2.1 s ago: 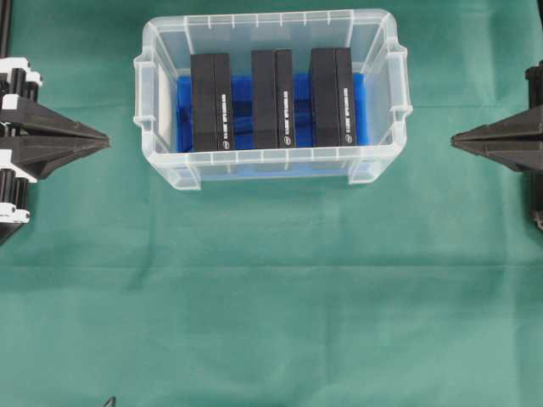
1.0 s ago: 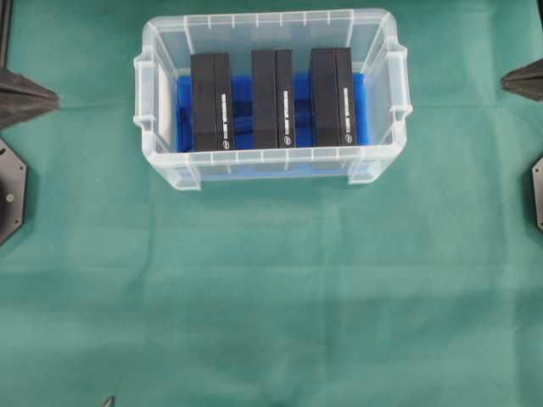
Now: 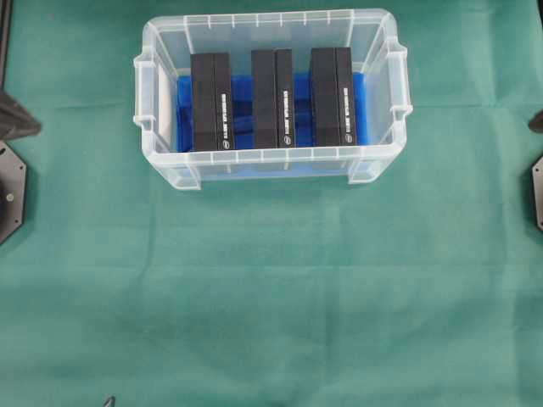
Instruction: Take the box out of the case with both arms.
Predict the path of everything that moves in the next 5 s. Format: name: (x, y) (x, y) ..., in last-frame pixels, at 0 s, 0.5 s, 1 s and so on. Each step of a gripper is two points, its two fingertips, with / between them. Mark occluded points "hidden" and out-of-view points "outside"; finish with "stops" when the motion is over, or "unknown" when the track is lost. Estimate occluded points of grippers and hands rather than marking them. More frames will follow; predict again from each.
robot's left gripper: (34, 127)/(34, 133) outside outside outside outside outside outside outside/(13, 68) outside/(13, 63) outside/(33, 65) (38, 50)/(114, 52)
robot's right gripper: (538, 134)/(538, 132) outside outside outside outside outside outside (515, 33)/outside (511, 31)/outside (487, 28)/outside (410, 32)/(478, 29)

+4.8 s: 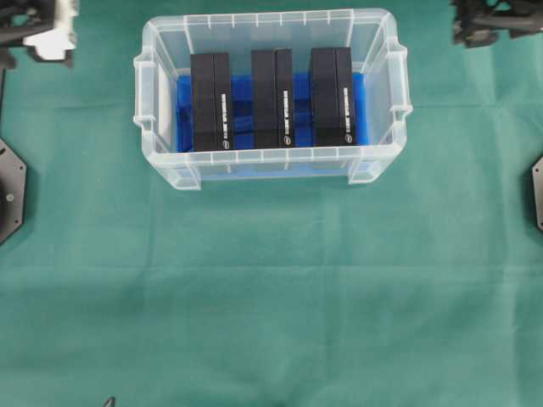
robot's left gripper: (5, 57)/(80, 56) (90, 47)/(166, 52) (145, 34)/(220, 42) (155, 39)/(229, 48) (159, 40)/(233, 50) (162, 40)/(236, 50) (163, 40)/(236, 49) (163, 40)/(236, 50) (163, 40)/(236, 50) (165, 47)/(236, 57) (173, 63)/(238, 72)
robot's right gripper: (447, 32)/(516, 32) (358, 34)/(427, 28) (304, 38)/(373, 30) (303, 40)/(372, 31) (302, 41)/(371, 32) (303, 40)/(371, 31) (303, 41)/(371, 31) (303, 40)/(371, 31) (304, 40)/(372, 31) (305, 46)/(373, 36) (305, 71)/(368, 59)

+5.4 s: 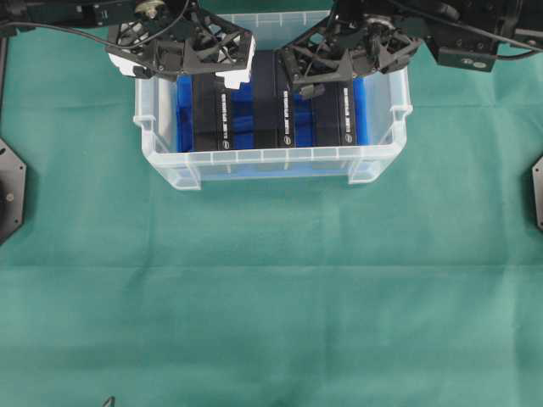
black box: (213, 108) (213, 108) (213, 108) (213, 108) (211, 108) (210, 108) (207, 105) (203, 90) (199, 74) (194, 61) (189, 47)
black box: (333, 103) (330, 103) (327, 103) (327, 103) (330, 102) (331, 102) (333, 97) (334, 80) (336, 59) (338, 38) (339, 16)
robot's left gripper: (168, 74)/(230, 83) (176, 88)/(235, 96) (179, 91)/(237, 98) (178, 92)/(237, 99) (181, 97)/(224, 103) (179, 98)/(222, 104) (177, 96)/(221, 102) (174, 74)/(222, 80) (165, 36)/(220, 41) (150, 2)/(211, 5) (149, 0)/(211, 5)
robot's right gripper: (304, 82)/(364, 71) (307, 90)/(364, 79) (305, 96)/(361, 85) (304, 96)/(361, 86) (321, 97)/(361, 91) (319, 96)/(359, 91) (317, 87)/(357, 82) (306, 61)/(350, 56) (313, 5)/(363, 2) outside outside

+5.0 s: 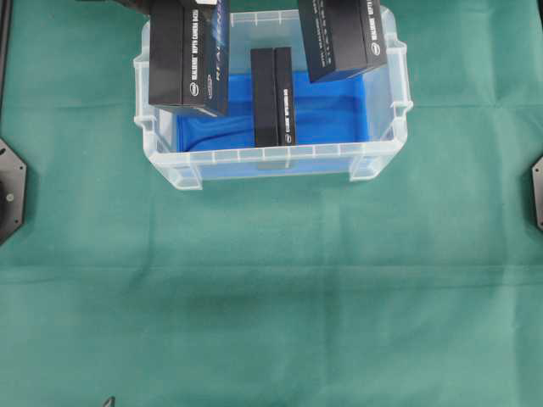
black box: (189, 47) (189, 47) (189, 47) (189, 47) (189, 47) (189, 47) (192, 71) (192, 173) (185, 252) (181, 274) (180, 276)
black box: (339, 15) (340, 17) (341, 19) (342, 20) (342, 21) (341, 23) (348, 49) (353, 149) (360, 228) (363, 251) (362, 253)
robot's left gripper: (149, 0)/(211, 5) (148, 1)/(211, 6) (148, 0)/(211, 5) (148, 0)/(211, 5) outside/(211, 5) outside/(211, 5) (152, 21)/(215, 28) (155, 135)/(220, 141) (136, 245)/(203, 252) (134, 253)/(201, 261) (134, 253)/(201, 261)
robot's right gripper: outside outside outside outside outside outside (322, 9)/(379, 6) (321, 122)/(379, 114) (339, 220)/(399, 211) (340, 230)/(400, 223) (340, 231)/(400, 224)

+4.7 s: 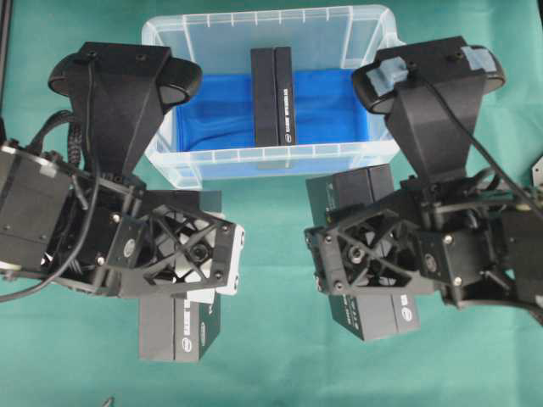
black box: (180, 276) (180, 276) (180, 276) (180, 274) (181, 271) (186, 270) (201, 274) (216, 284) (219, 286) (219, 283) (221, 278)
black box: (362, 253) (362, 253) (362, 253) (363, 253) (364, 255) (361, 258) (343, 269) (341, 279) (339, 278) (337, 276) (335, 270)
robot's left gripper: (134, 252)/(201, 260) (134, 253)/(201, 260) (134, 253)/(201, 261) (134, 253)/(201, 261) (134, 253)/(201, 261) (150, 255)/(209, 262) (167, 267)/(216, 269) (186, 282)/(232, 283) (188, 278)/(233, 281) (181, 279)/(243, 282) (182, 279)/(243, 281)
robot's right gripper: (340, 231)/(400, 224) (340, 231)/(400, 224) (340, 231)/(400, 224) (340, 231)/(400, 223) (340, 232)/(400, 224) (342, 240)/(398, 232) (325, 255)/(372, 251) (326, 267)/(369, 265) (324, 262)/(367, 260) (316, 263)/(374, 260) (316, 262)/(374, 259)

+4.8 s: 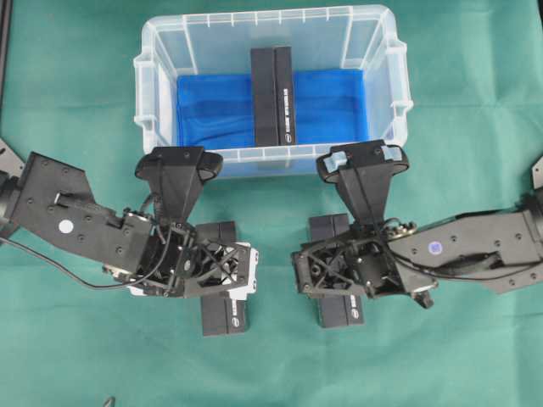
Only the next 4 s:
robot's left gripper: (183, 279)/(243, 282) (185, 278)/(246, 281) (179, 249)/(247, 255) (161, 228)/(236, 237) (156, 223)/(233, 233) (156, 222)/(233, 232) (96, 214)/(175, 226) (13, 203)/(91, 209) outside/(76, 208)
robot's right gripper: (316, 263)/(374, 260) (312, 262)/(372, 259) (321, 239)/(384, 235) (333, 216)/(403, 210) (335, 204)/(406, 198) (335, 204)/(406, 198) (399, 192)/(475, 183) (496, 161)/outside (487, 172)/outside

